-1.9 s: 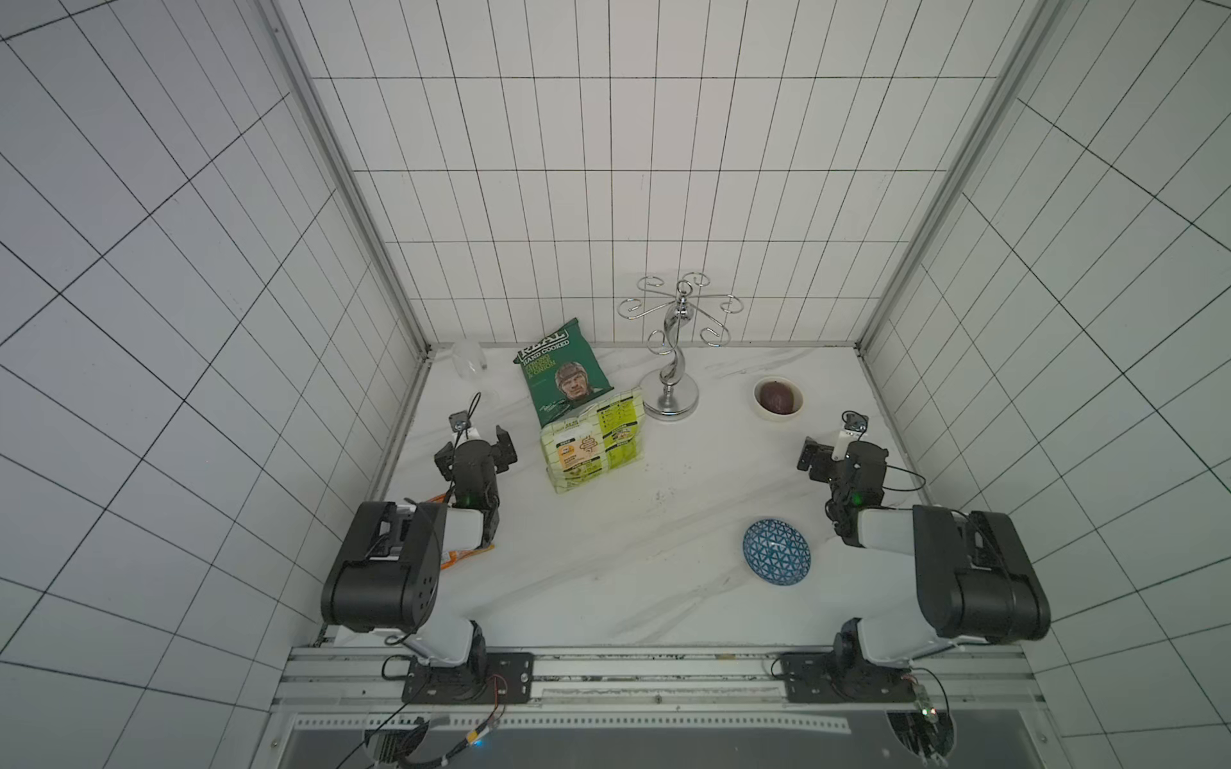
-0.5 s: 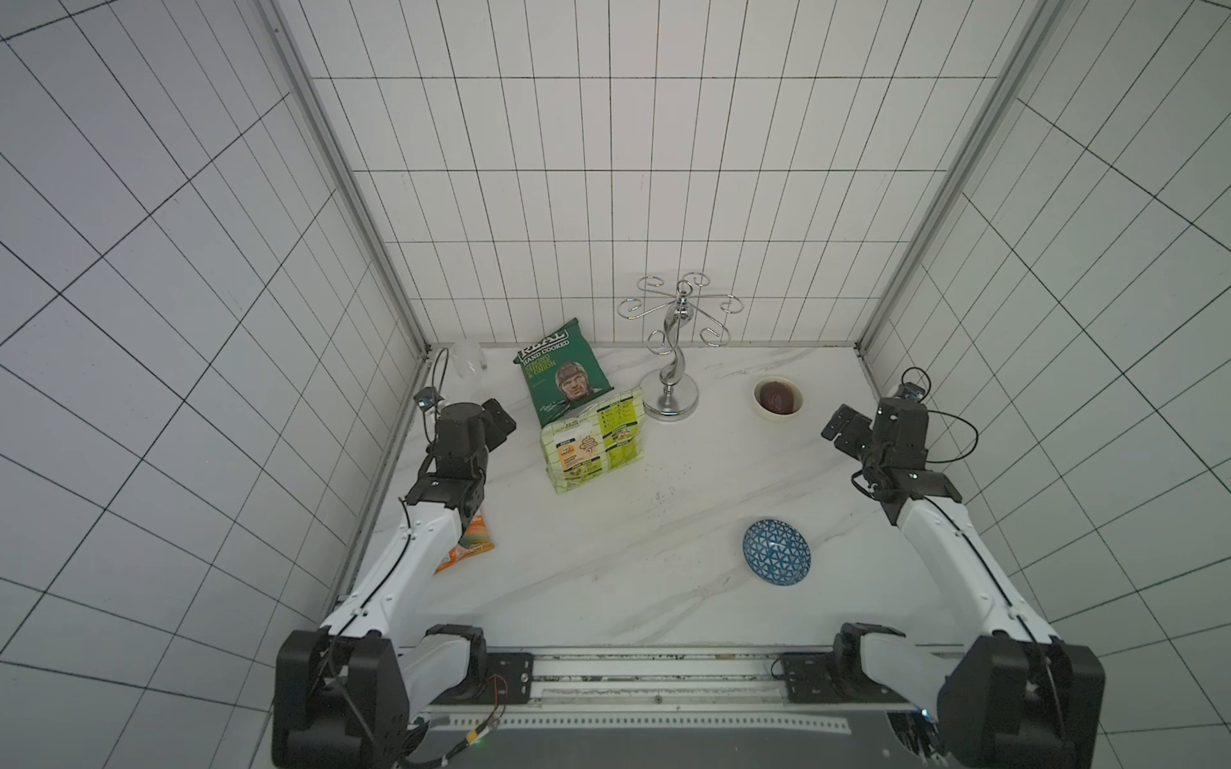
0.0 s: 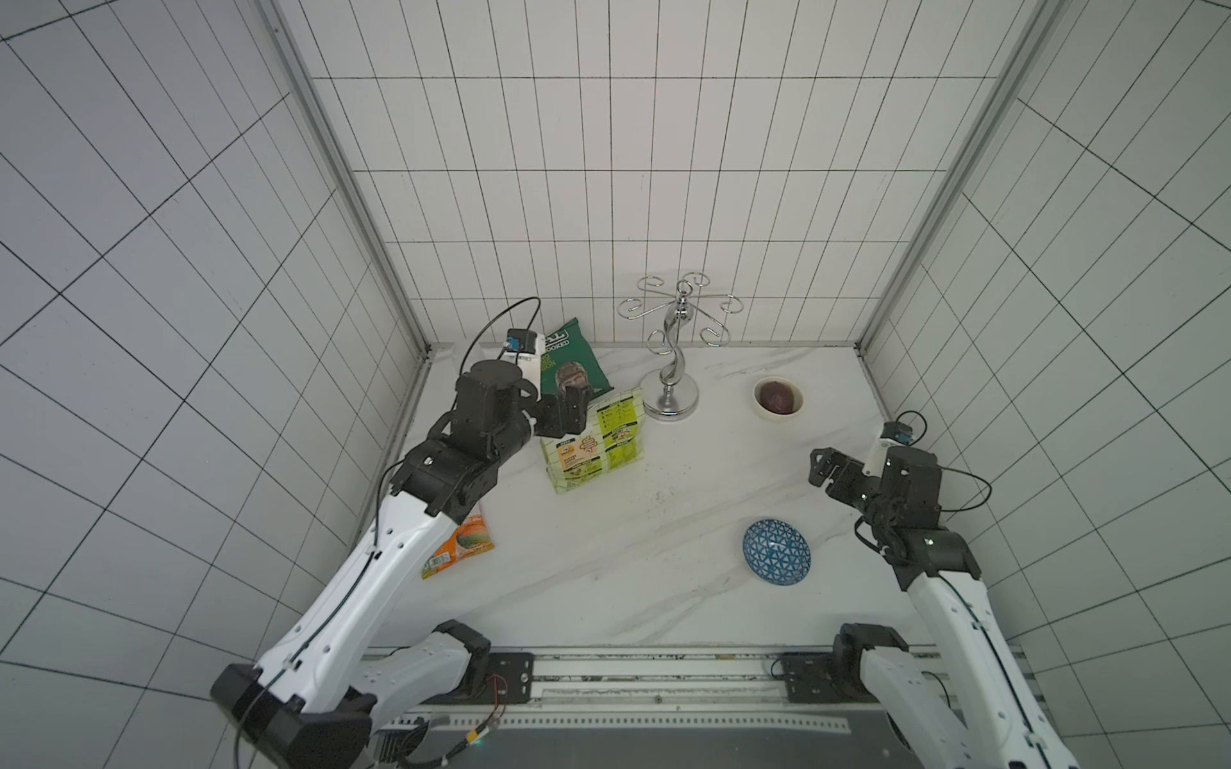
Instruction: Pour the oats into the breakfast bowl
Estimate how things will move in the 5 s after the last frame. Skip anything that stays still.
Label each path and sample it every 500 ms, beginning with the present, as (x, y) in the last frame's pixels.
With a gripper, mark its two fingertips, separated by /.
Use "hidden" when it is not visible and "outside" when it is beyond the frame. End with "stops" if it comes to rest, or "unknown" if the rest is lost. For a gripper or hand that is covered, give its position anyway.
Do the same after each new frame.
yellow-green oats bag: (592, 440) (592, 440) (592, 440) (608, 452) (624, 465) (640, 477) (641, 488) (642, 499) (665, 489) (703, 465) (742, 448)
robot's left gripper: (539, 386)/(589, 390) (563, 426)/(594, 439) (550, 394)/(590, 411) (574, 408)/(599, 422) (599, 418)/(600, 419) (633, 446)/(633, 447) (599, 421)/(639, 442) (532, 463)/(576, 459) (523, 477)/(565, 467) (518, 480)/(557, 468) (556, 488)/(590, 478)
robot's right gripper: (810, 452)/(855, 471) (753, 468)/(795, 469) (729, 467)/(770, 458) (704, 481)/(744, 459) (704, 483)/(745, 457) (708, 484)/(748, 452) (693, 493)/(725, 449) (660, 488)/(672, 441) (652, 480)/(654, 465) (676, 451)/(676, 450) (752, 434)/(753, 433)

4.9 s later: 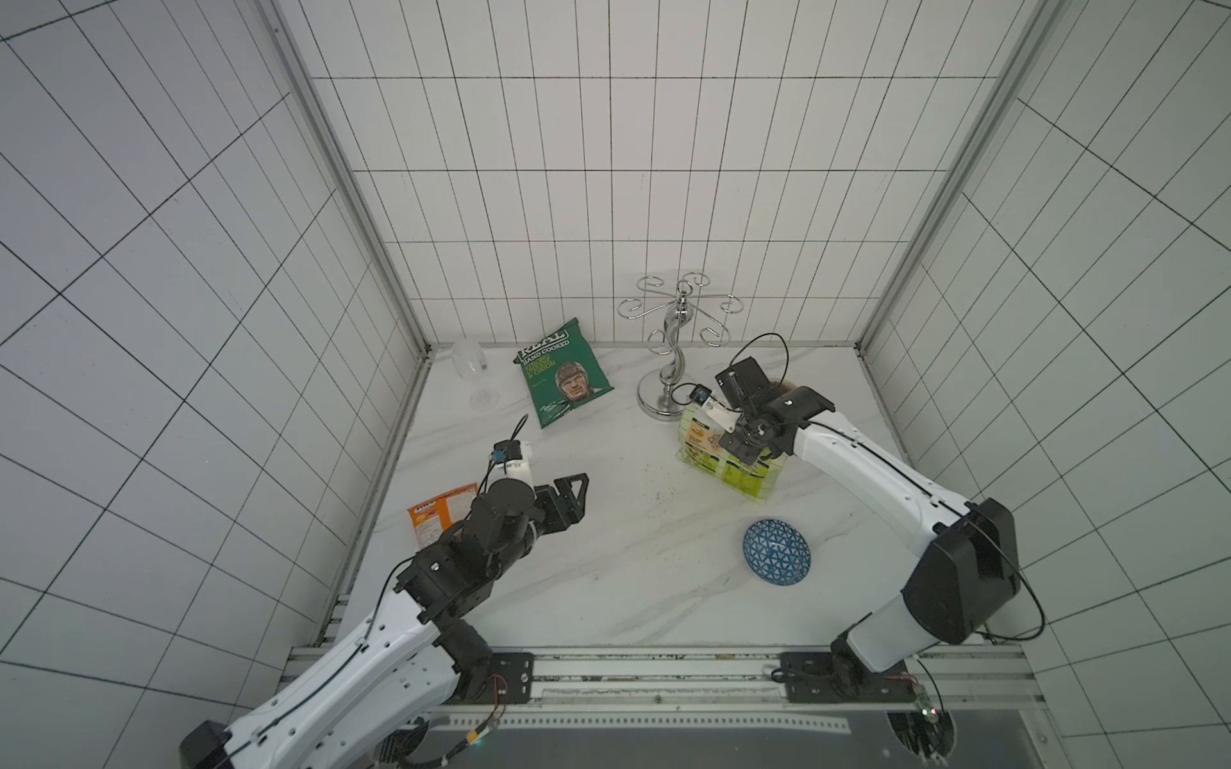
yellow-green oats bag: (733, 446) (781, 456) (783, 460) (785, 463) (785, 463) (785, 463) (785, 463) (785, 463) (785, 463) (785, 463) (772, 467)
blue patterned bowl: (775, 552) (775, 552) (775, 552) (775, 552) (775, 552) (735, 526) (686, 494) (649, 477) (637, 480) stops
robot's left gripper: (551, 488)/(585, 478) (606, 509)/(641, 504) (696, 529)/(734, 536) (726, 548)/(757, 557) (736, 543)/(752, 548) (739, 548)/(745, 550) (697, 512)/(699, 512) (620, 482)/(622, 482) (603, 489)/(612, 486) (587, 478)/(619, 468) (592, 486)/(624, 476)
robot's right gripper: (739, 432)/(739, 432) (788, 437)/(789, 437) (795, 432)/(835, 416) (830, 442)/(885, 439) (850, 447)/(908, 453) (861, 449)/(922, 459) (857, 452)/(918, 460) (796, 461)/(853, 458) (783, 456)/(837, 447) (787, 455)/(824, 450) (792, 457)/(792, 457)

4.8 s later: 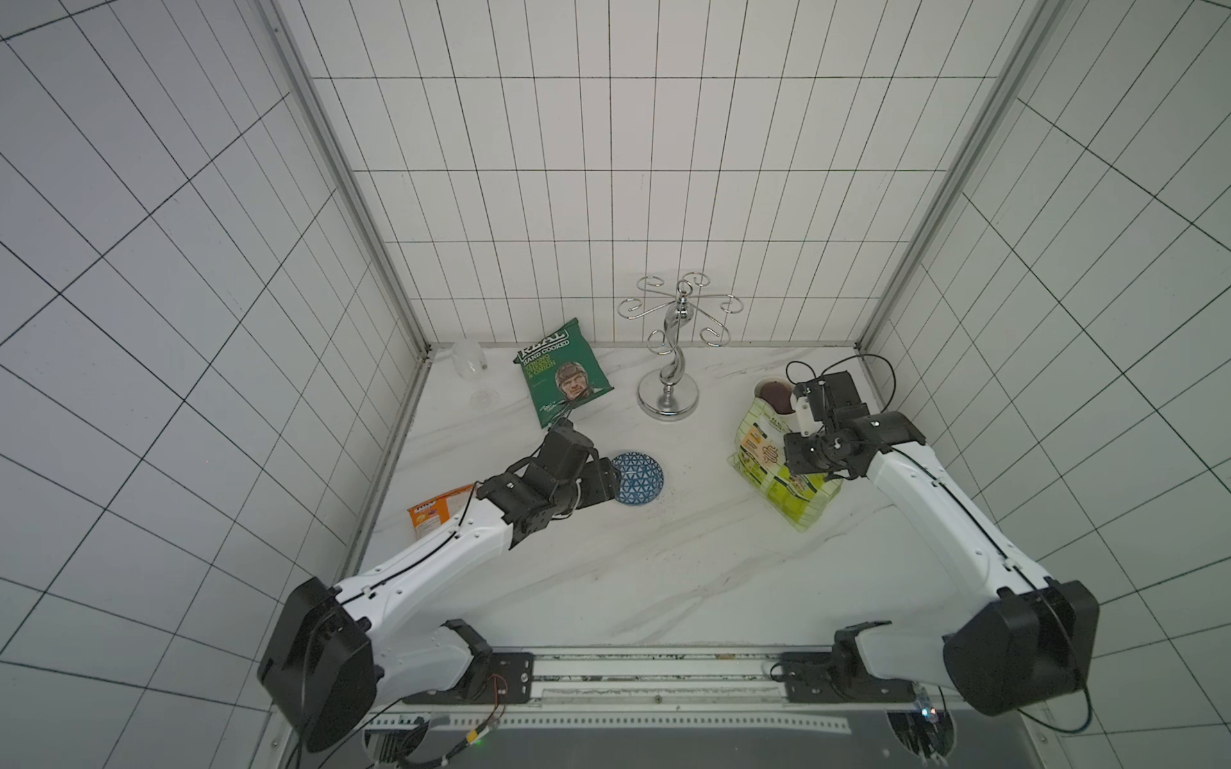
yellow-green oats bag: (785, 463) (754, 471) (722, 479) (709, 484) stops
robot's left gripper: (586, 487)/(618, 476) (608, 487)/(639, 478) (635, 503)/(665, 495) (633, 501)/(663, 491) (649, 477)/(677, 466) (668, 481)/(693, 472) (669, 481)/(695, 472) (669, 481)/(695, 473) (669, 481)/(695, 473) (672, 471)/(699, 462) (698, 451)/(719, 445)
robot's right gripper: (789, 457)/(804, 455) (777, 461)/(778, 461) (729, 469)/(729, 470) (709, 458)/(726, 460) (753, 427)/(767, 430) (726, 440)/(734, 443) (718, 446)/(724, 448) (719, 449)/(725, 451) (720, 458)/(726, 460) stops

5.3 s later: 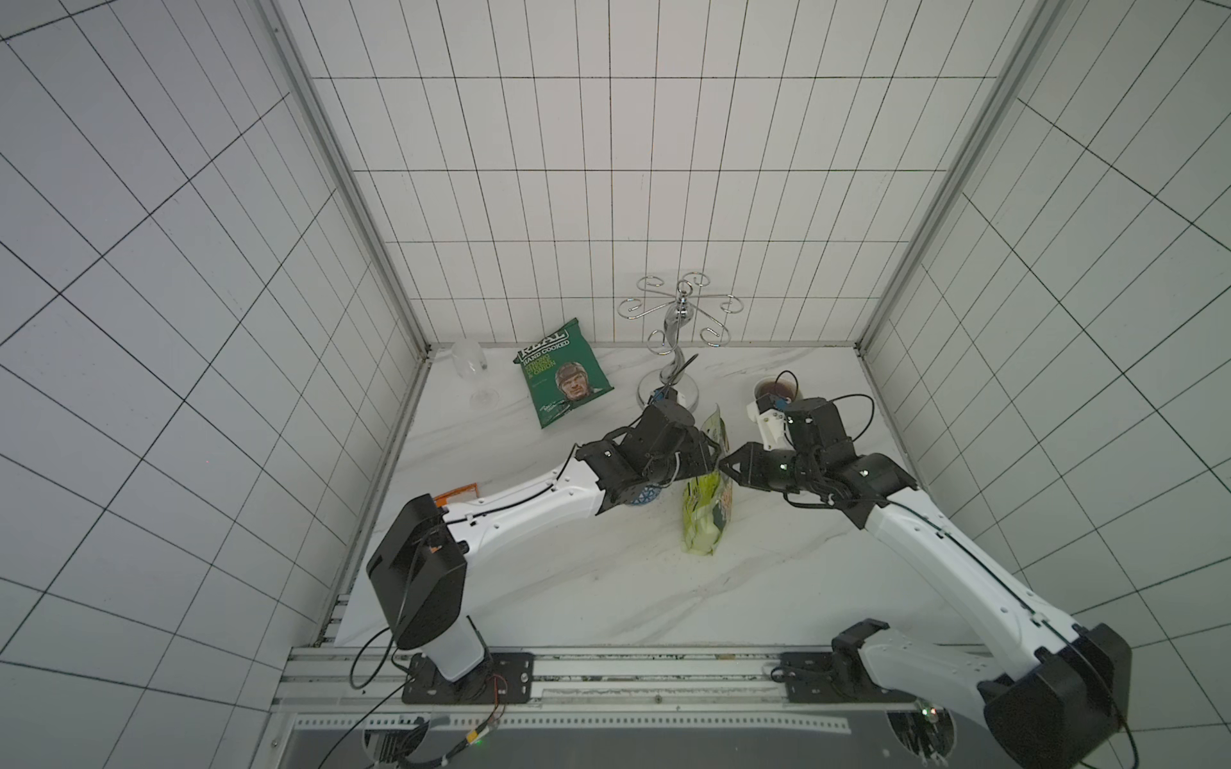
yellow-green oats bag: (708, 486) (708, 486) (708, 486) (708, 486) (706, 485) (709, 484) (708, 486) (707, 484) (716, 476) (724, 468) (723, 466)
robot's right gripper: (717, 465)/(721, 466) (720, 467)/(721, 467) (720, 468)/(720, 468) (720, 469)/(720, 469) (722, 463)/(722, 463) (743, 456)/(743, 456) (728, 456)/(752, 454) (730, 453)/(736, 452) (754, 430)/(755, 430) (749, 427)/(761, 425) (750, 458)/(797, 451)

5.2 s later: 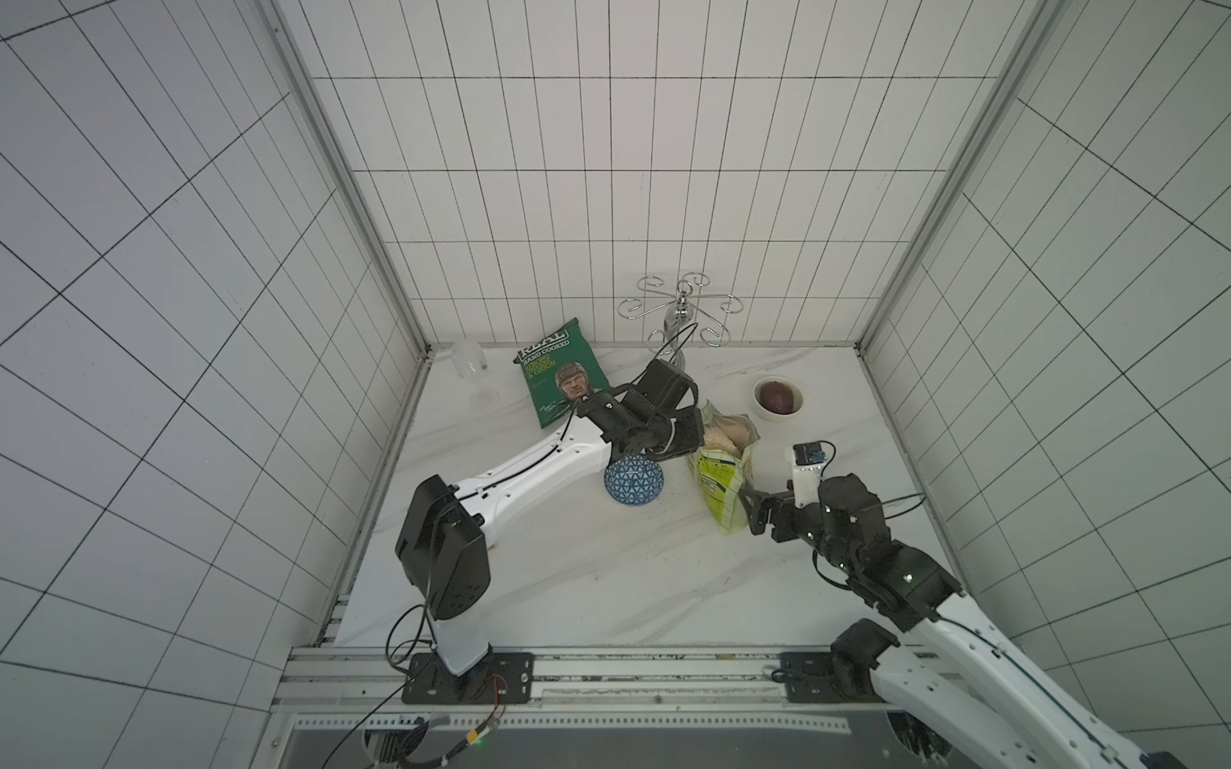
yellow-green oats bag: (723, 465) (723, 465) (721, 465) (718, 465) (716, 465) (714, 463) (714, 467) (709, 464) (704, 461) (697, 462) (692, 471)
robot's left gripper: (700, 440)/(701, 440) (697, 439)/(698, 439) (698, 440)/(699, 440) (698, 442)/(699, 441) (691, 439)/(692, 439) (662, 423)/(692, 420) (665, 429)/(693, 426) (646, 435)/(671, 433) (634, 435)/(663, 428) (607, 437)/(639, 427) (589, 452)/(619, 439)
robot's right gripper: (738, 493)/(783, 484) (716, 520)/(759, 508) (707, 507)/(750, 495) (704, 503)/(742, 493) (717, 494)/(727, 491) (718, 497)/(729, 494) (727, 504)/(738, 500) (728, 502)/(739, 497) (730, 501)/(740, 495) (735, 496)/(744, 488) (741, 501)/(747, 490)

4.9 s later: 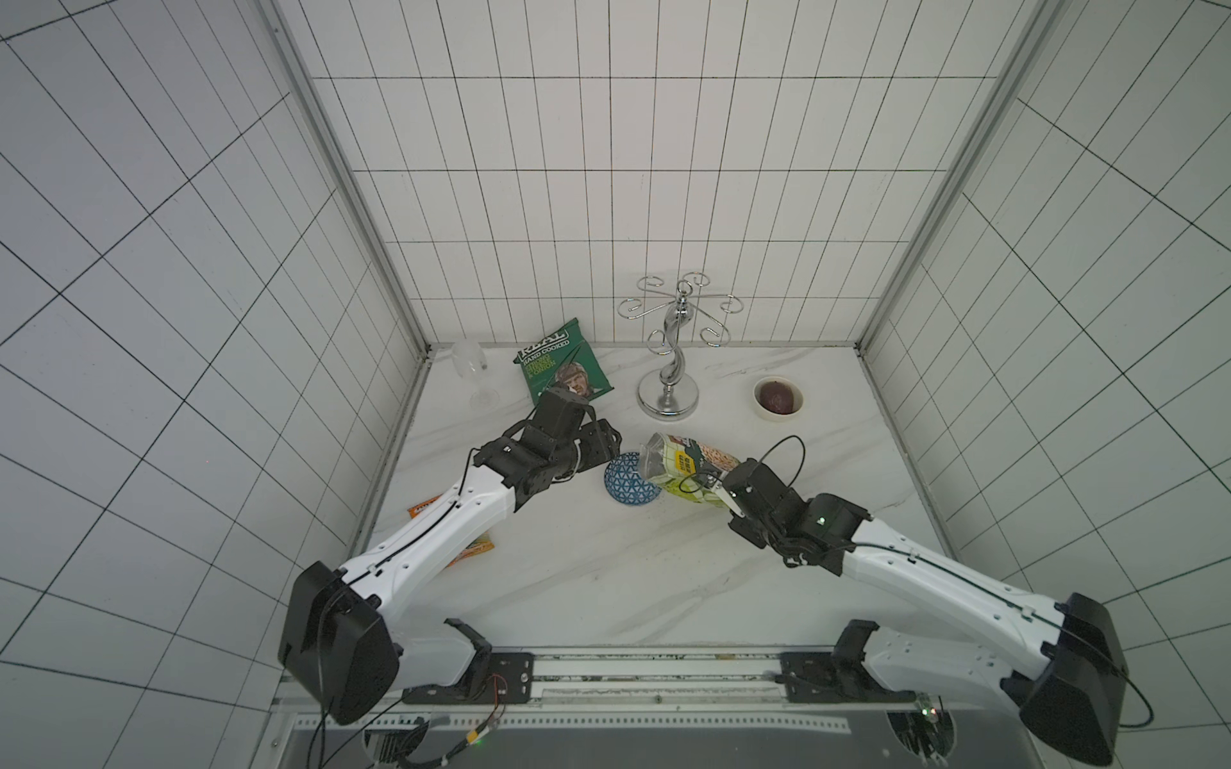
robot's left gripper: (588, 451)/(619, 438) (589, 459)/(618, 446) (589, 464)/(617, 450) (590, 471)/(617, 457) (591, 471)/(618, 457) (591, 475)/(618, 461) stops
robot's right gripper: (740, 500)/(747, 490) (741, 492)/(745, 481) (741, 484)/(744, 472) (741, 470)/(743, 458) (744, 464)/(745, 451) (740, 456)/(740, 444) (736, 453)/(736, 441) (732, 446)/(731, 434) stops

